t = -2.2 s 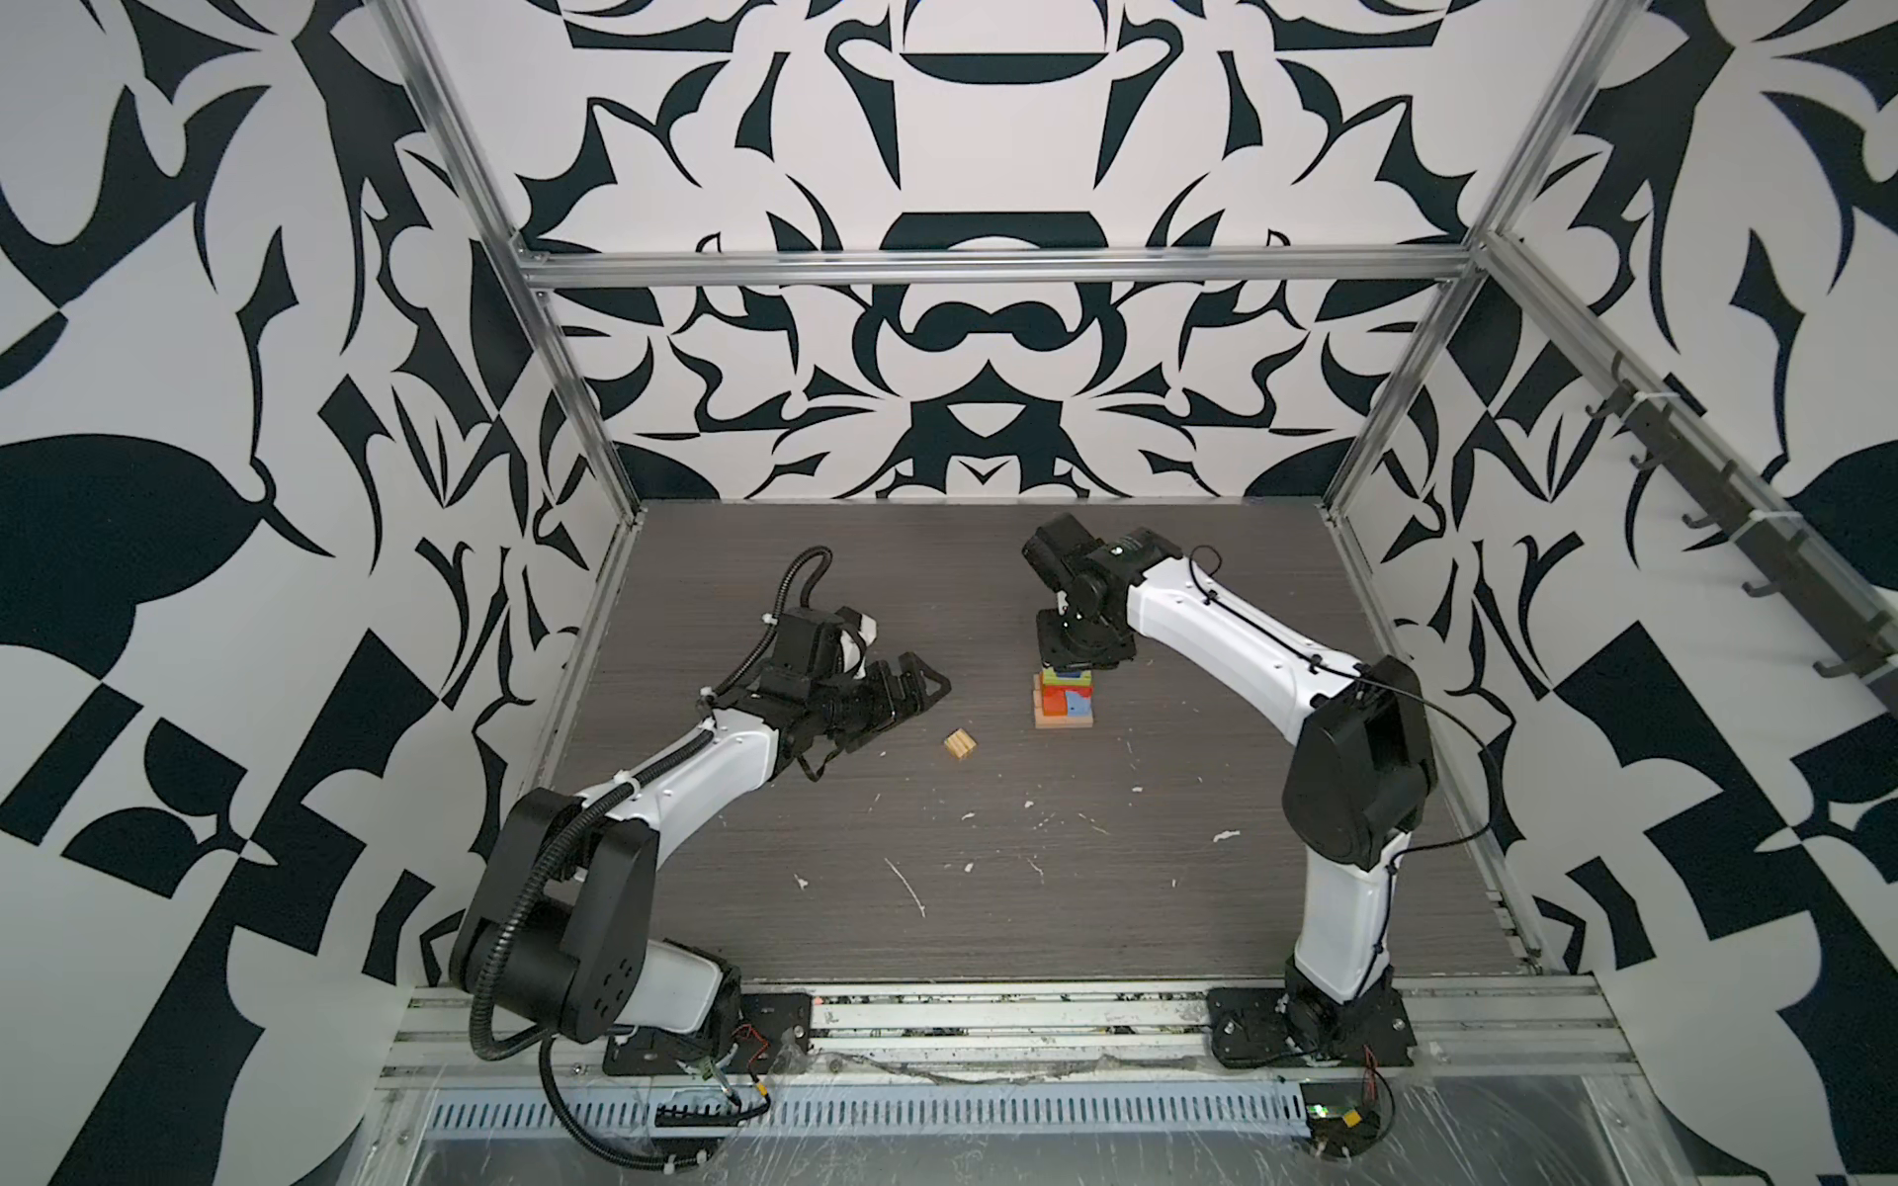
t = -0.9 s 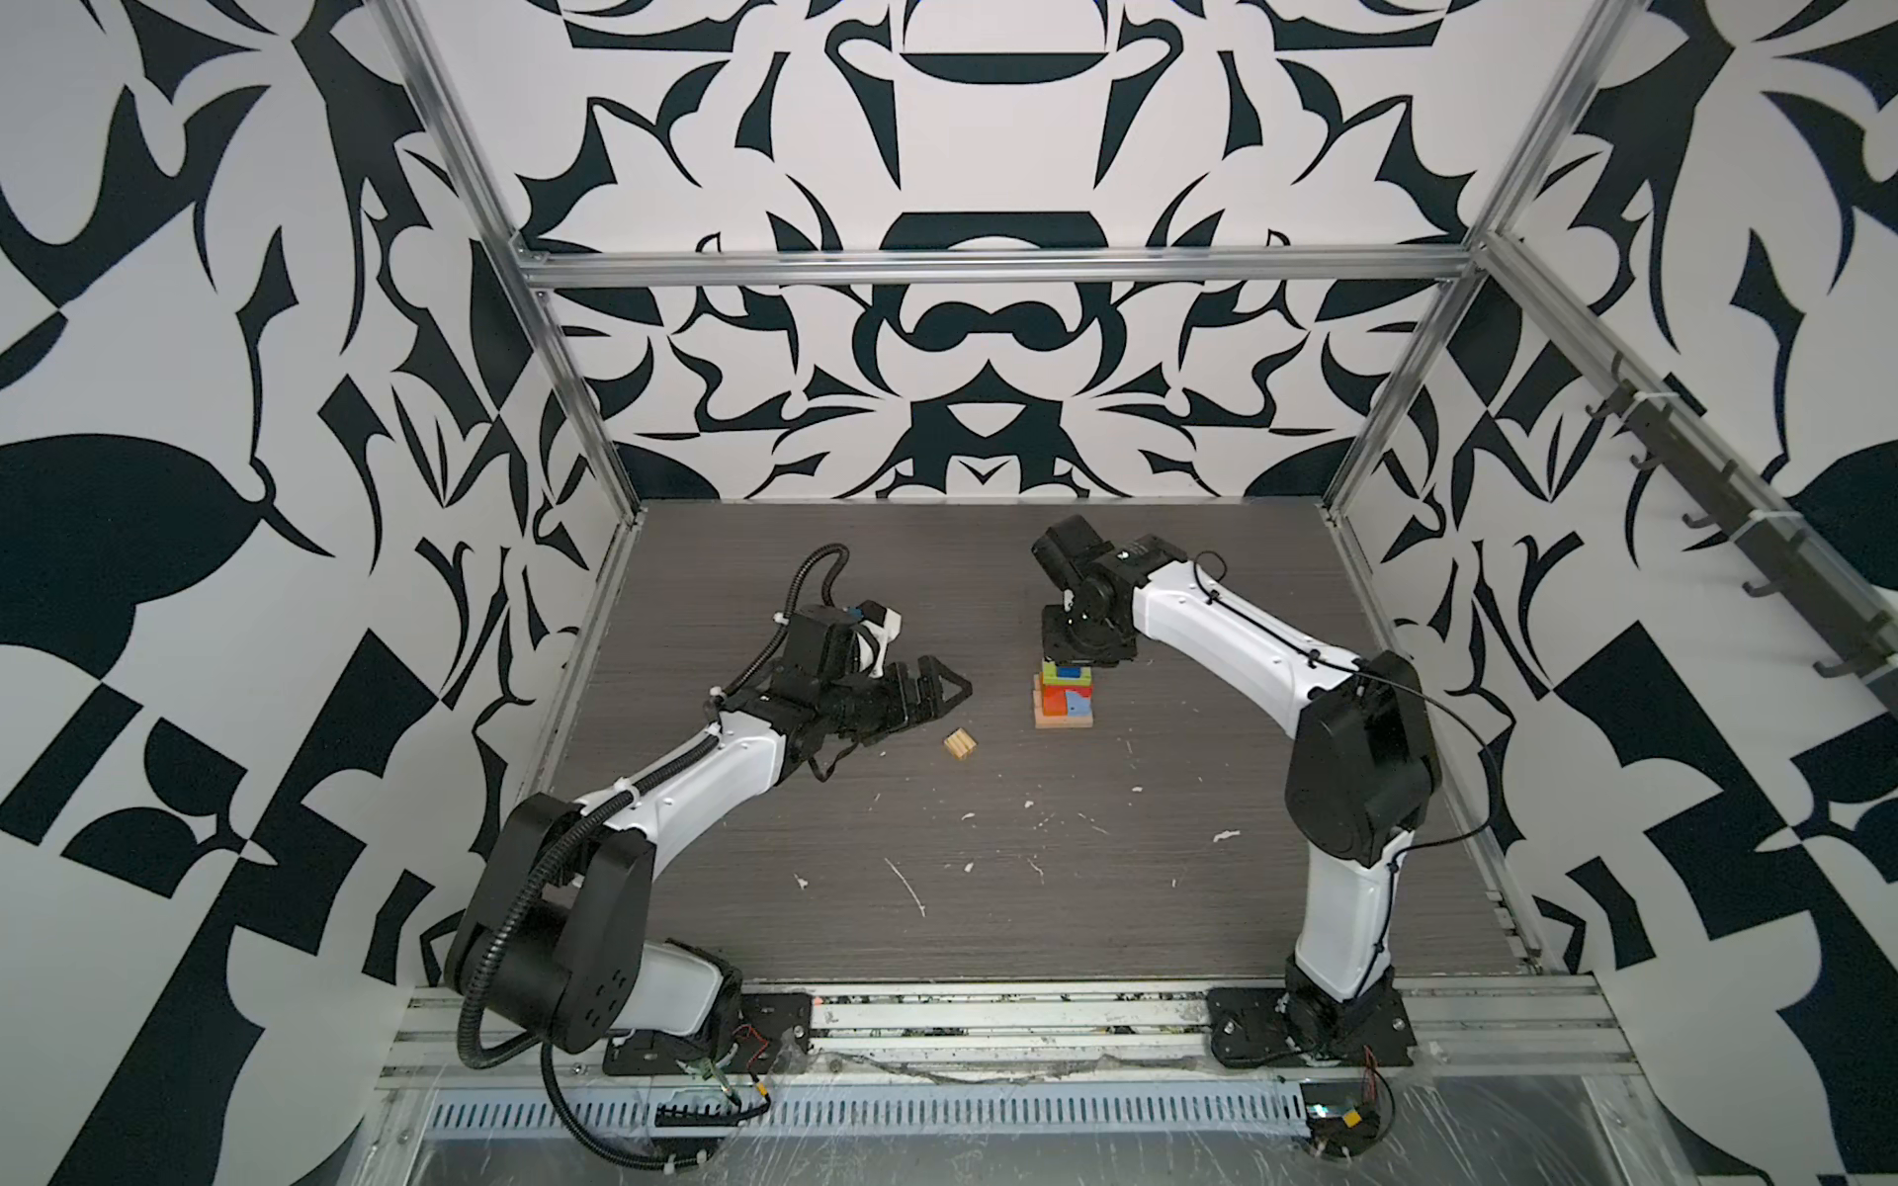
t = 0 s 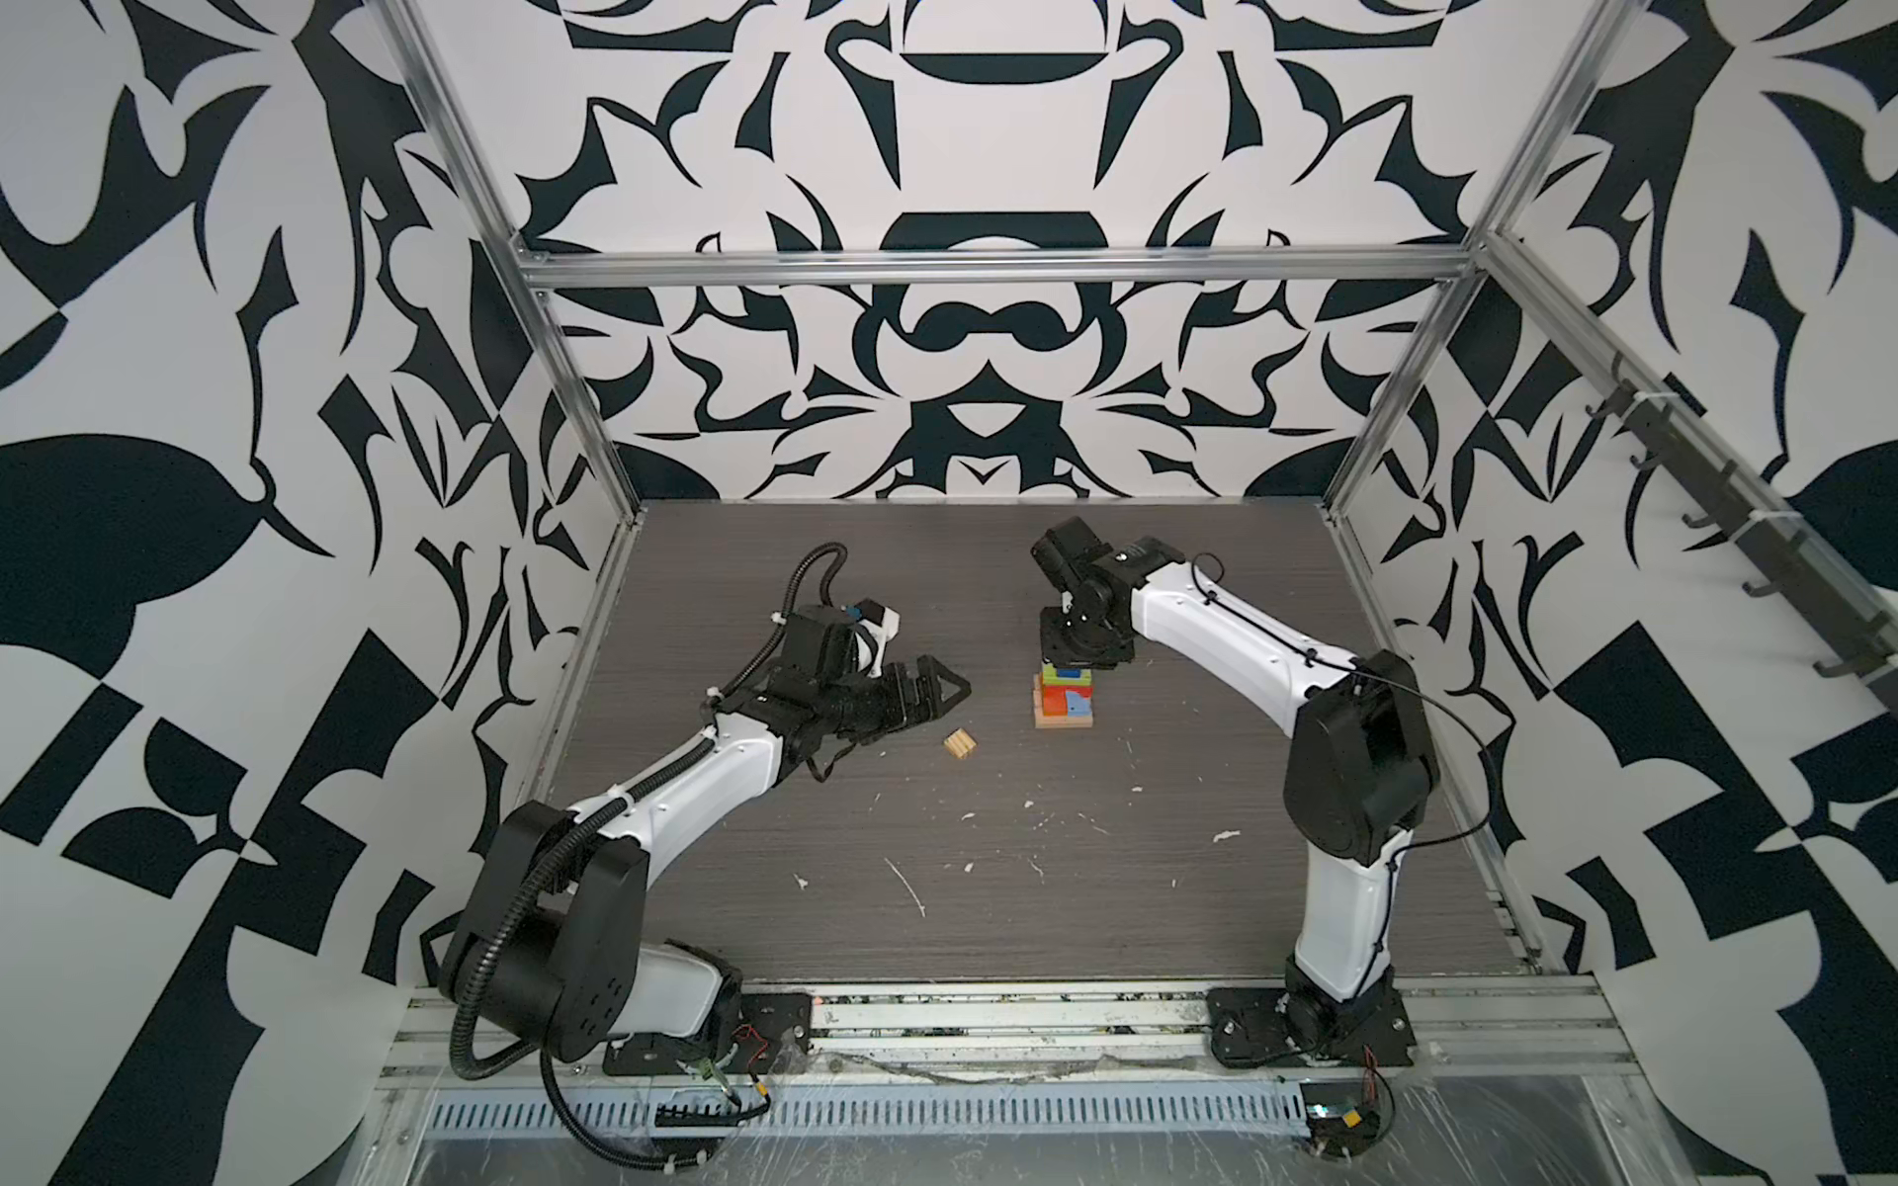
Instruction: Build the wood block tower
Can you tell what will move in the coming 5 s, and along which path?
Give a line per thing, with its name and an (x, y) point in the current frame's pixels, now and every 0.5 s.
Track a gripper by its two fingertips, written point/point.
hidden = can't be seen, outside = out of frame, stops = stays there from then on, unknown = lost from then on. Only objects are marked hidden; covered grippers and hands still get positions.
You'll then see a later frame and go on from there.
robot's left gripper: (918, 710)/(970, 690) (916, 712)/(969, 692) (916, 712)/(969, 692) (914, 710)/(967, 690) (906, 711)/(961, 691) (876, 702)/(927, 673) (864, 712)/(915, 682) stops
robot's right gripper: (1061, 660)/(1081, 660) (1060, 662)/(1080, 662) (1056, 662)/(1083, 662) (1052, 661)/(1089, 662) (1040, 667)/(1080, 658) (979, 734)/(1011, 714) (964, 754)/(991, 736) (946, 753)/(971, 736) (947, 756)/(969, 741) (952, 749)/(967, 739) (956, 737)/(972, 727)

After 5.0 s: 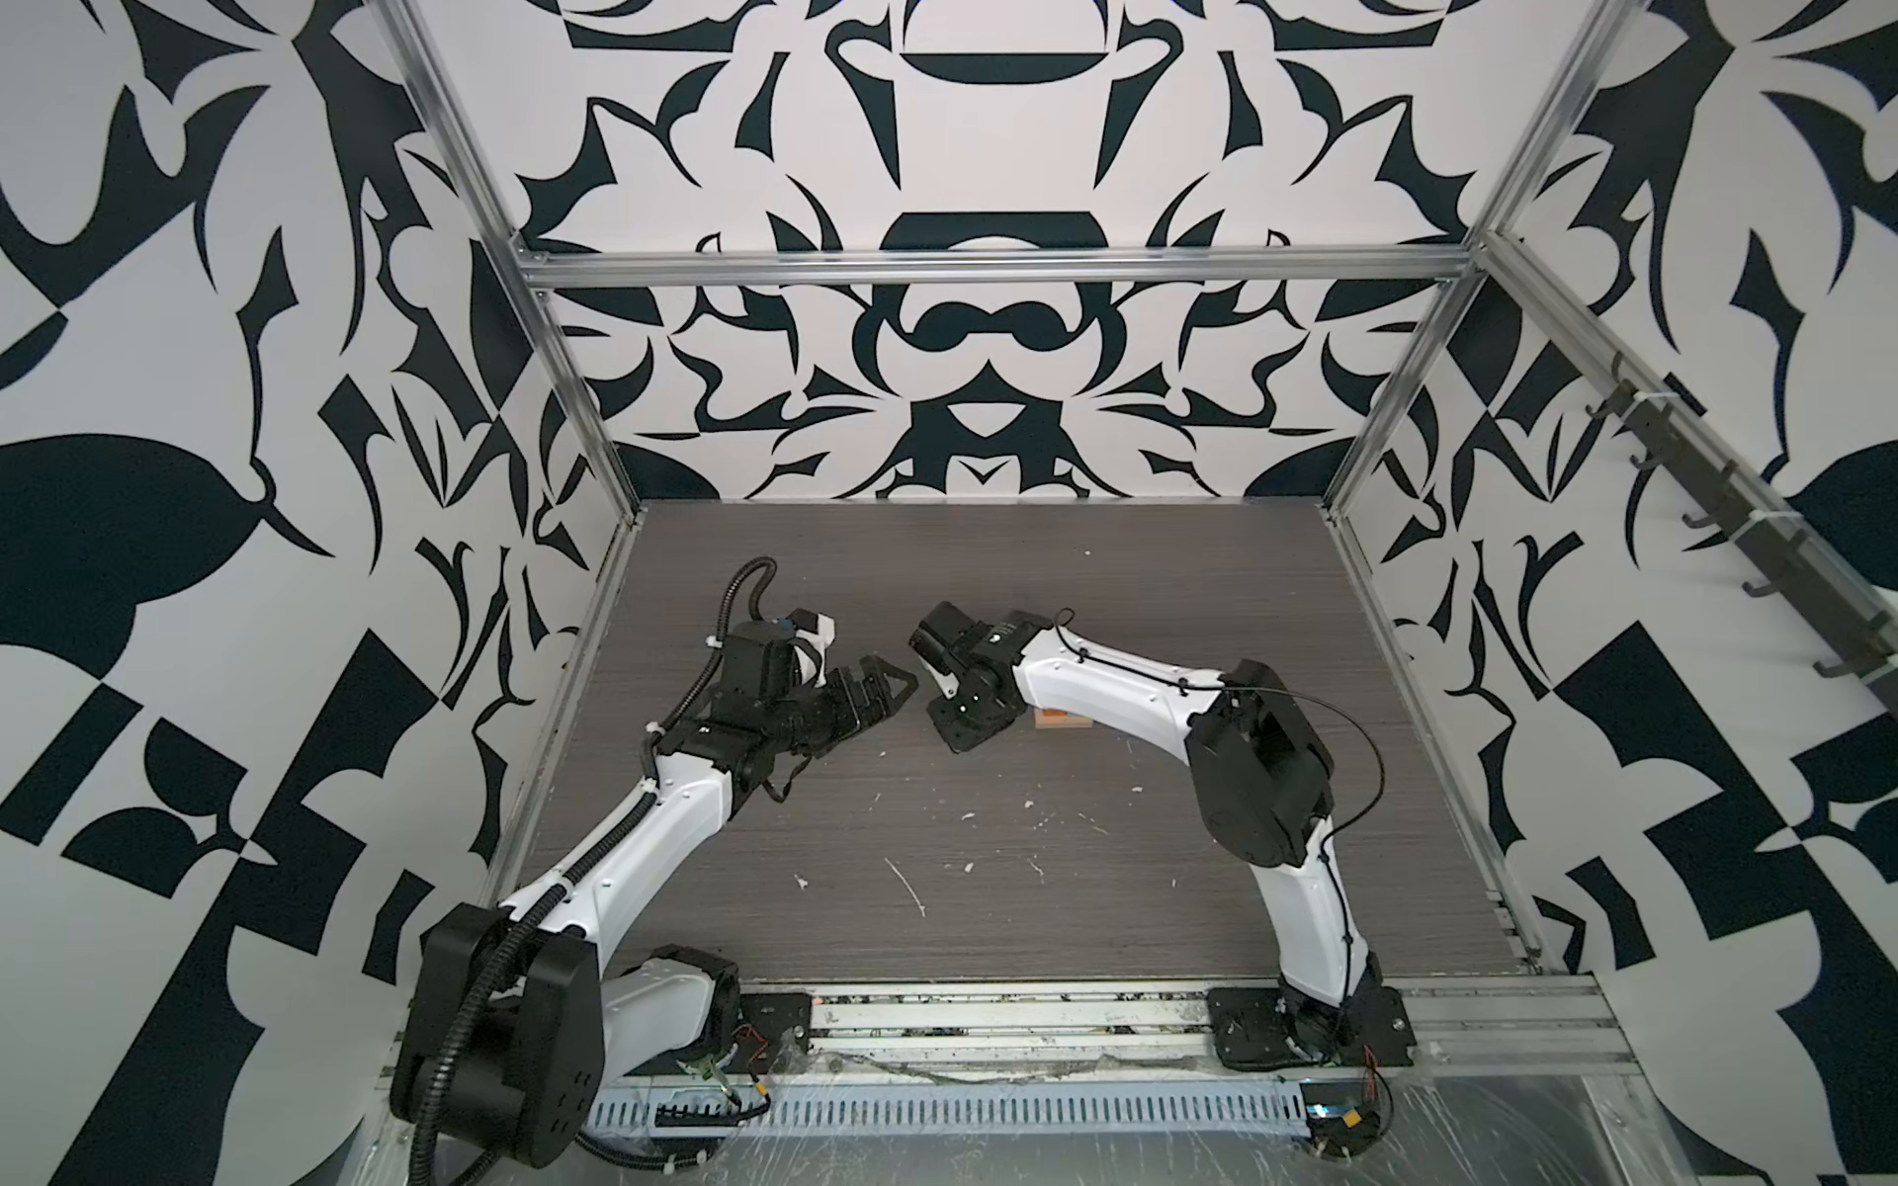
robot's right gripper: (956, 737)/(972, 727) (969, 683)/(988, 676) (1023, 646)/(1043, 643) (1062, 644)/(1082, 643) (1066, 647)/(1086, 646) (1062, 650)/(1082, 649) stops

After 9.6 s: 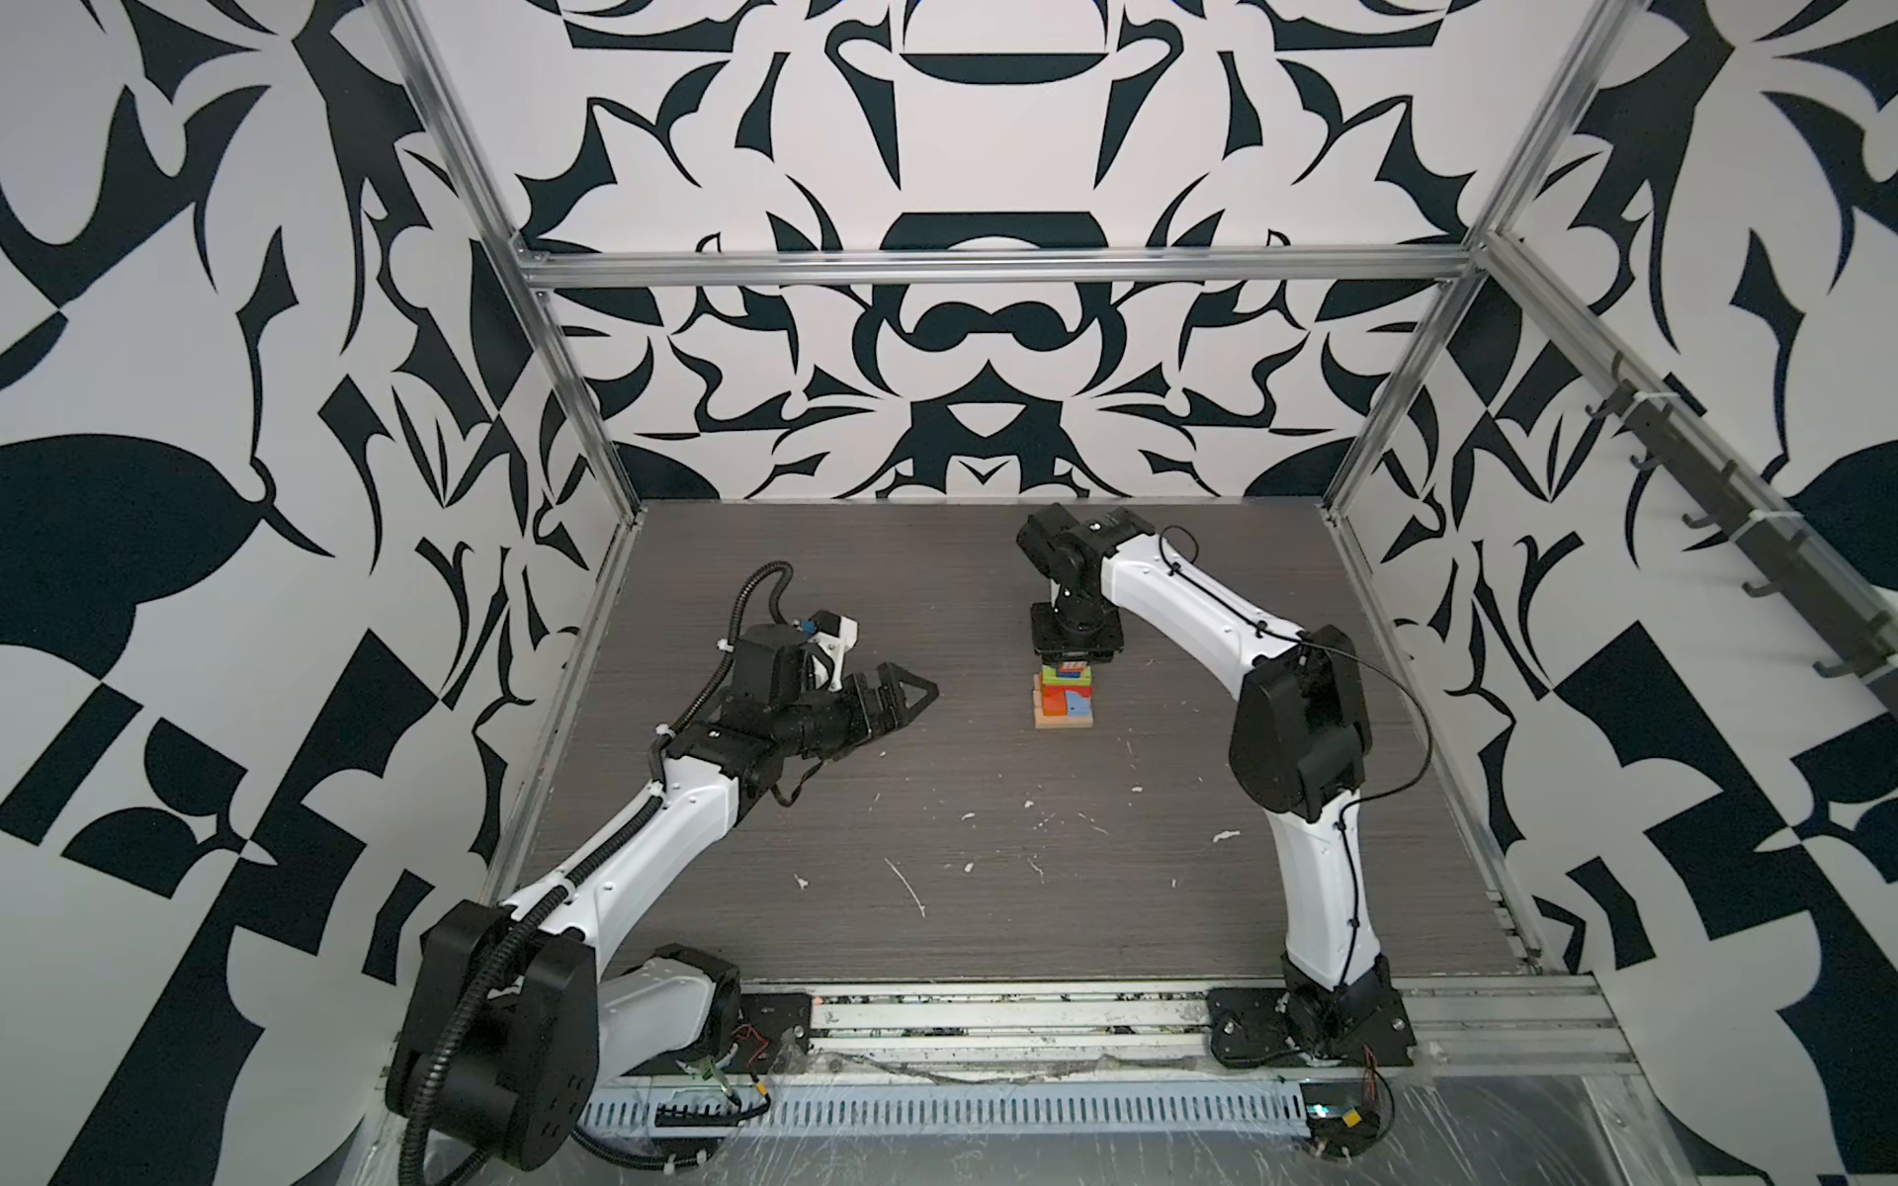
robot's left gripper: (889, 717)/(937, 692) (889, 717)/(937, 692) (889, 716)/(937, 691) (889, 716)/(938, 691) (889, 716)/(938, 691) (889, 716)/(938, 691) (888, 713)/(937, 688) (862, 665)/(922, 645) (760, 609)/(836, 599) (687, 676)/(761, 663) (690, 698)/(763, 685)
robot's right gripper: (1051, 666)/(1079, 665) (1053, 666)/(1079, 665) (1055, 665)/(1078, 665) (1054, 665)/(1079, 665) (1051, 665)/(1084, 664) (1045, 662)/(1088, 661) (1037, 639)/(1100, 636) (1082, 595)/(1162, 589) (1191, 639)/(1273, 642) (1199, 674)/(1277, 674) (1205, 693)/(1282, 698)

